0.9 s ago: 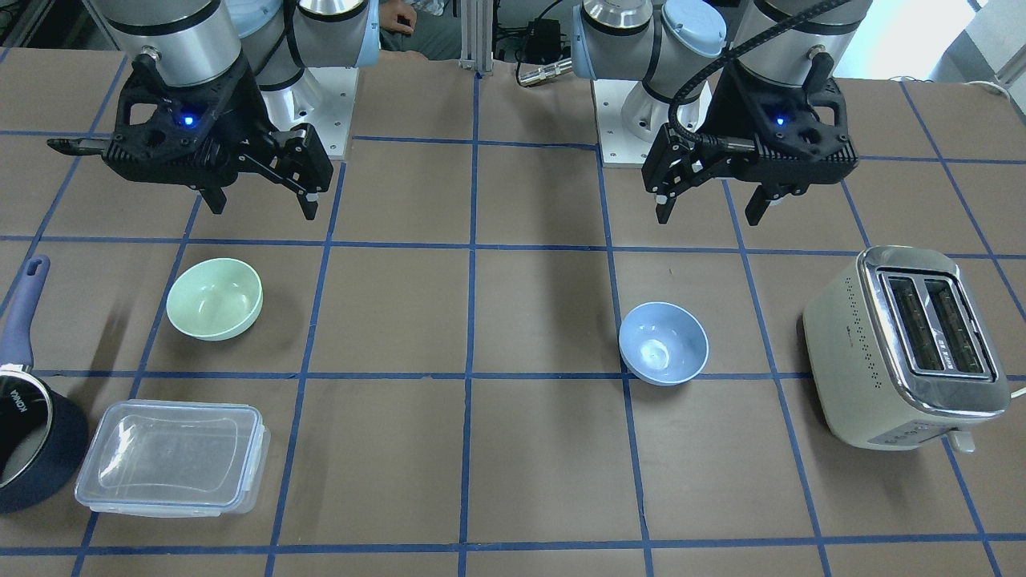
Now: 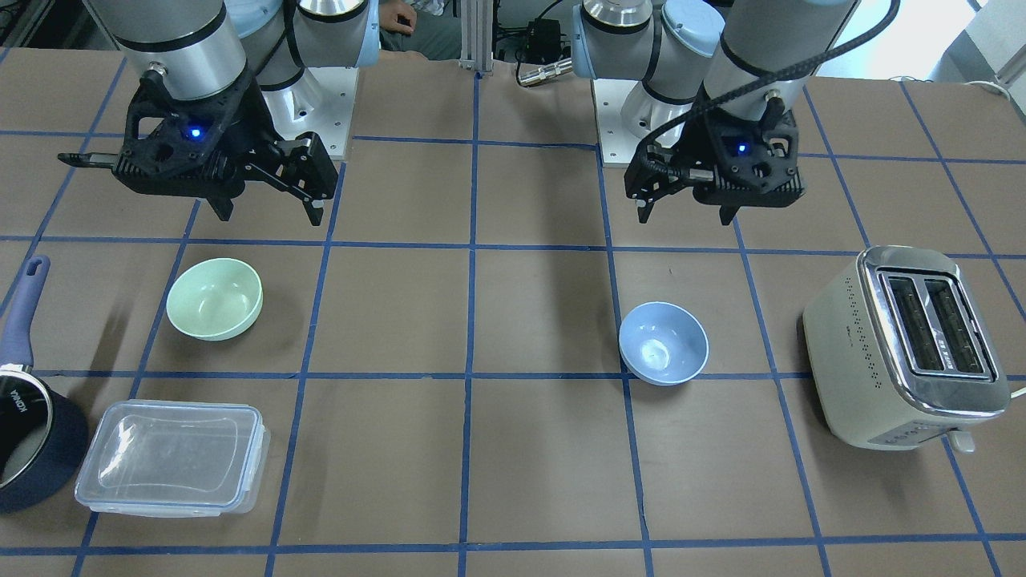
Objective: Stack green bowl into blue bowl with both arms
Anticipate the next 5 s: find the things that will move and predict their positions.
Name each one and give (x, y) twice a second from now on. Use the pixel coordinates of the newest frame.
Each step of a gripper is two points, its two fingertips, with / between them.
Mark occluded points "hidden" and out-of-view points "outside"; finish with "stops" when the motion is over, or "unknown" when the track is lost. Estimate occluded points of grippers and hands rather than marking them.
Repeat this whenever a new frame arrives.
green bowl: (215, 300) (215, 300) (215, 300) (215, 300) (215, 300) (215, 300) (215, 300) (215, 301) (216, 303) (242, 306) (324, 310)
blue bowl: (664, 343) (664, 343) (651, 343) (628, 343) (604, 343) (554, 338) (490, 331) (480, 332) (475, 334) stops
robot's left gripper: (719, 223)/(644, 220) (669, 301)/(610, 299) (654, 336)/(600, 335) (636, 344)/(611, 343) (598, 348)/(594, 348) (470, 335)/(467, 335) (442, 335)/(439, 335) (464, 344)/(434, 341) (614, 316)/(545, 308) (725, 218)/(647, 207) (766, 210)/(683, 203)
robot's right gripper: (315, 218)/(233, 213) (316, 219)/(235, 215) (317, 218)/(235, 215) (316, 219)/(235, 215) (294, 224)/(212, 222) (216, 248)/(143, 250) (191, 278)/(131, 277) (200, 304)/(151, 303) (193, 306)/(173, 306) (177, 308)/(174, 308) (243, 318)/(240, 318)

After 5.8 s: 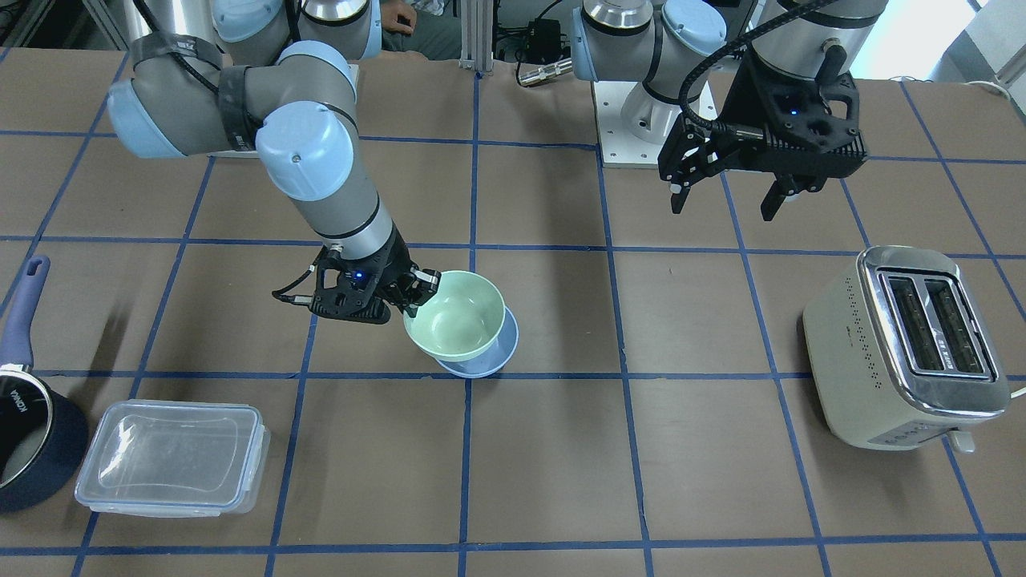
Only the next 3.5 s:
green bowl: (455, 316) (461, 321) (468, 327) stops
robot's right gripper: (411, 309)/(408, 309) (432, 311)/(430, 311) (433, 315)/(425, 314) (442, 316)/(387, 312) (416, 247)/(342, 239) (313, 193)/(230, 186) (268, 204)/(183, 197) (263, 213)/(177, 206)

